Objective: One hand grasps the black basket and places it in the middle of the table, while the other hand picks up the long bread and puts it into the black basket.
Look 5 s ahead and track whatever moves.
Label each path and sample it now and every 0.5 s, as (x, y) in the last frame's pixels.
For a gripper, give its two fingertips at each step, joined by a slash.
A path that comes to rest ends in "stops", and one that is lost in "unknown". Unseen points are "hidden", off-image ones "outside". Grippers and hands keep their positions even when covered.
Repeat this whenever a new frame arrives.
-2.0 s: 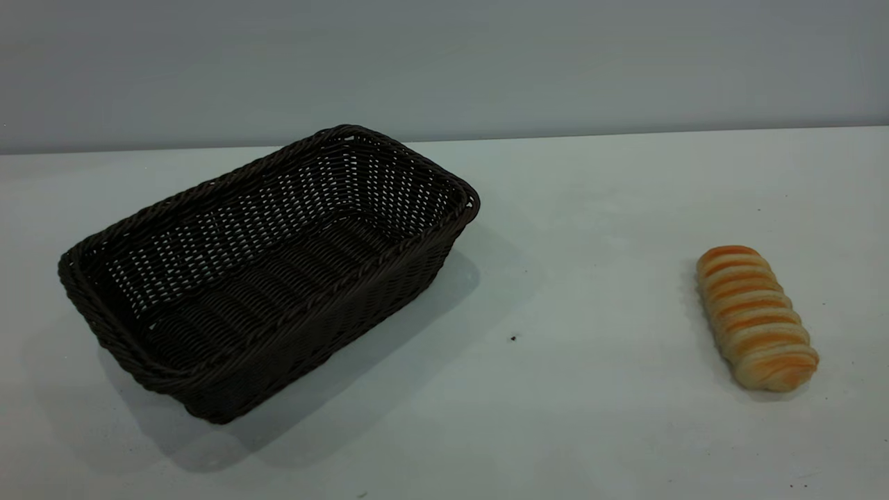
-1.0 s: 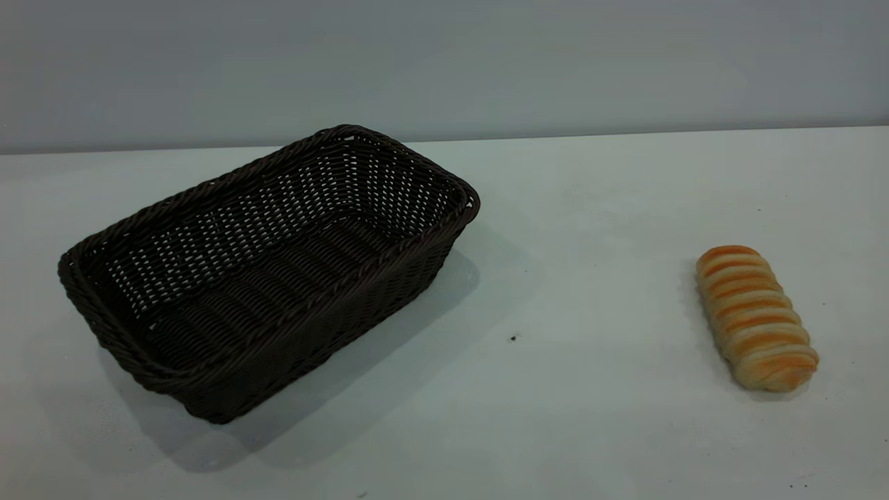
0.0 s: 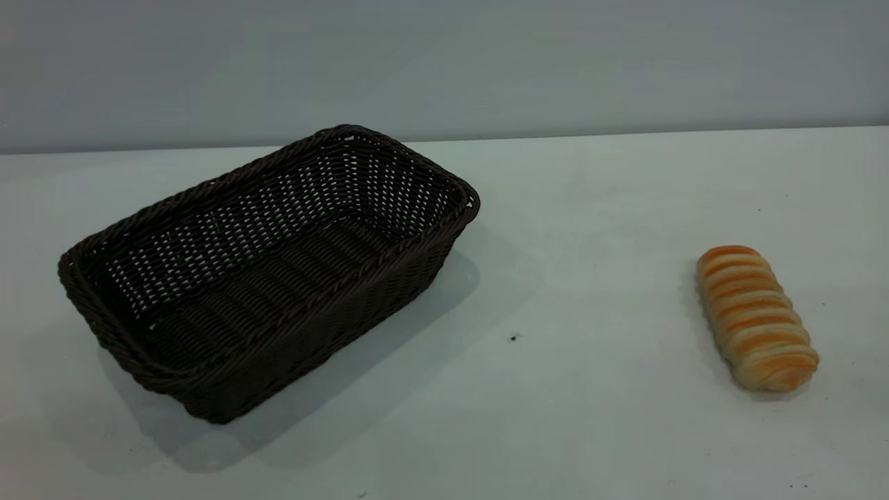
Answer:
black wicker basket: (269, 269) (269, 269) (269, 269) (269, 269) (269, 269) (278, 256) (300, 219) (327, 191) (388, 230) (411, 263) (413, 273)
robot's left gripper: outside outside outside (17, 336)/(89, 301) (84, 349)/(147, 315) (120, 370)/(173, 337) (162, 355)/(177, 344) (183, 234)/(199, 225) (253, 218)/(268, 215) (265, 289)/(279, 285) (257, 284)/(292, 276)

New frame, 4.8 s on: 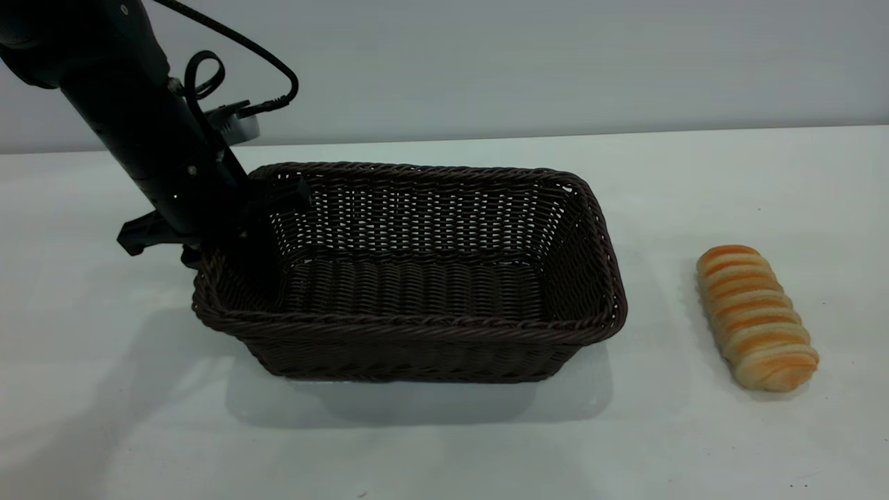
long ridged bread: (757, 318) (757, 318) (757, 318) (757, 318) (756, 319) (756, 319) (738, 170) (525, 173) (536, 279) (538, 287) (538, 287)
robot's left gripper: (266, 288)/(280, 285) (236, 284)/(291, 273) (134, 139)/(201, 137) (85, 48)/(159, 44) (79, 43)/(153, 40) (76, 47)/(150, 44) (74, 50)/(149, 47) (68, 57)/(144, 54) (63, 64)/(138, 62) (1, 16)/(82, 19) outside
robot's right gripper: outside outside outside (810, 157)/(873, 153) (774, 301)/(823, 295) (770, 347)/(796, 344) (766, 176)/(770, 176) (541, 161)/(555, 160) (512, 200)/(549, 190) (787, 181)/(830, 176) outside

